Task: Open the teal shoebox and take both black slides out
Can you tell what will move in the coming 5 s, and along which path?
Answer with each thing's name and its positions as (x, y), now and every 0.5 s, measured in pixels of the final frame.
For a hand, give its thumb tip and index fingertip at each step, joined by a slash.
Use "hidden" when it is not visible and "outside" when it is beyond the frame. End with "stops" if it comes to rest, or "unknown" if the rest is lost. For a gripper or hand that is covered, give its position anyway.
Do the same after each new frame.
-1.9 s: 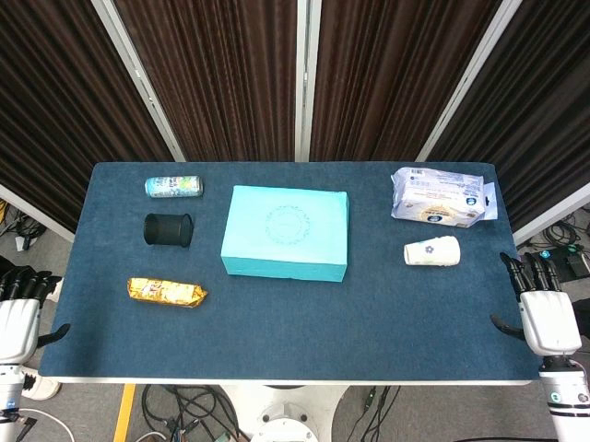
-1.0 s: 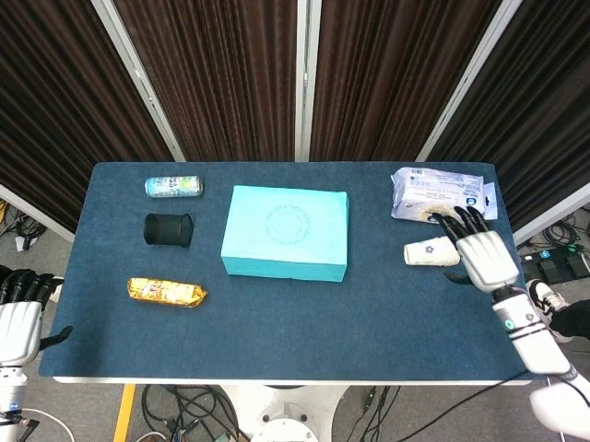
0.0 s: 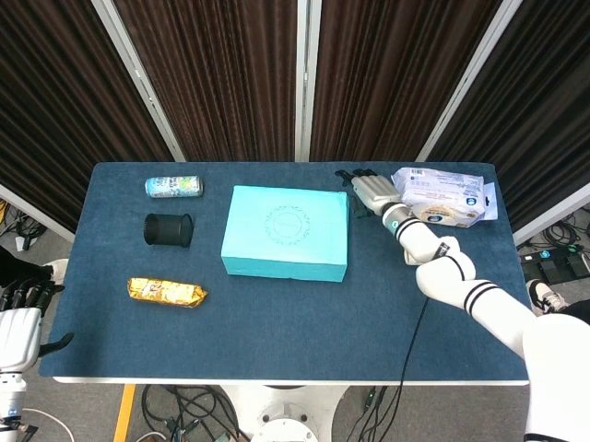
teal shoebox: (286, 233) (283, 241) (283, 244) (283, 244) (281, 244) (274, 243) (276, 236) (292, 218) (300, 206) (300, 210) (300, 215)
left robot hand: (73, 334)/(64, 287) (74, 334)/(64, 288) (77, 336)/(67, 289) (77, 340)/(68, 293) (76, 343)/(67, 296) (76, 343)/(67, 297) (80, 343)/(72, 296) (83, 343)/(77, 296) stops
right robot hand: (357, 215)/(336, 173) (339, 217)/(320, 189) (355, 237)/(329, 190) (357, 257)/(325, 213) (347, 257)/(315, 224) (340, 259)/(313, 234) (343, 249)/(327, 225) (357, 215)/(363, 201) (357, 195)/(382, 172) (372, 183)/(408, 138) (354, 220)/(357, 159)

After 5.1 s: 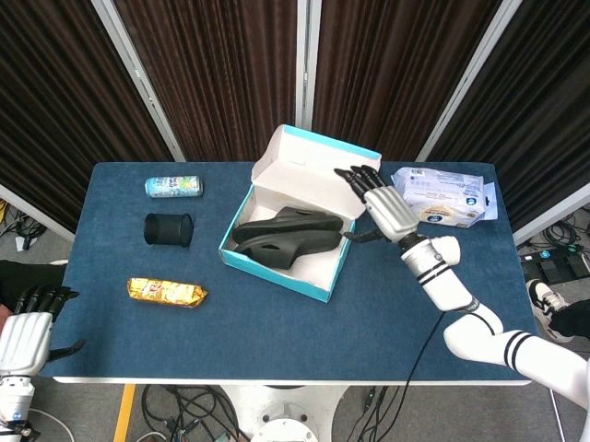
black slide sandal: (285, 249) (285, 249) (285, 249) (285, 250) (281, 249) (279, 235) (261, 271) (263, 329) (277, 326) (279, 316) (279, 316)
left robot hand: (85, 341)/(78, 294) (82, 336)/(76, 290) (77, 334)/(68, 288) (77, 335)/(68, 289) (77, 337)/(67, 291) (77, 334)/(66, 288) (77, 335)/(66, 288) (74, 341)/(63, 294) (73, 343)/(62, 296) (72, 343)/(58, 296) (71, 344)/(43, 300)
right robot hand: (344, 234)/(335, 170) (317, 256)/(278, 212) (290, 253)/(264, 220) (279, 253)/(254, 213) (276, 251)/(253, 215) (279, 236)/(257, 192) (280, 262)/(253, 206) (273, 312)/(242, 283) (281, 304)/(243, 267) (290, 276)/(260, 226) (289, 248)/(261, 201)

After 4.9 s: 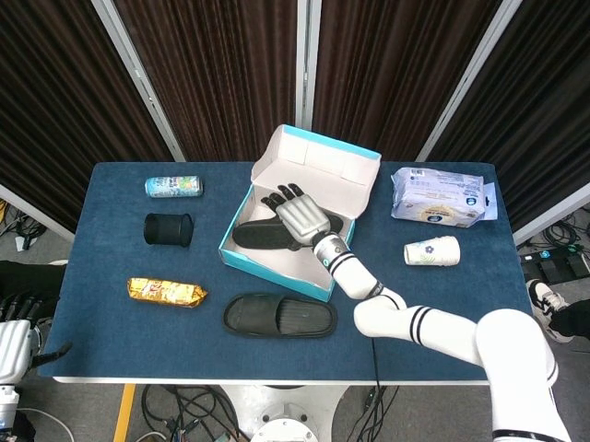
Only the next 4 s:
black slide sandal: (288, 229) (288, 229) (288, 233) (288, 236) (278, 227) (304, 224) (350, 248) (371, 271) (361, 284)
left robot hand: (71, 343)/(43, 300) (69, 344)/(42, 299) (70, 343)/(42, 299) (69, 344)/(41, 300) (68, 343)/(39, 300) (72, 340)/(43, 296) (75, 339)/(57, 294) (77, 339)/(66, 292) (77, 339)/(66, 292)
right robot hand: (289, 248)/(262, 200) (285, 248)/(258, 208) (284, 256)/(262, 218) (285, 249)/(266, 222) (279, 241)/(260, 216) (312, 239)/(303, 210) (356, 262)/(344, 238) (382, 281)/(360, 252) (381, 289)/(348, 249)

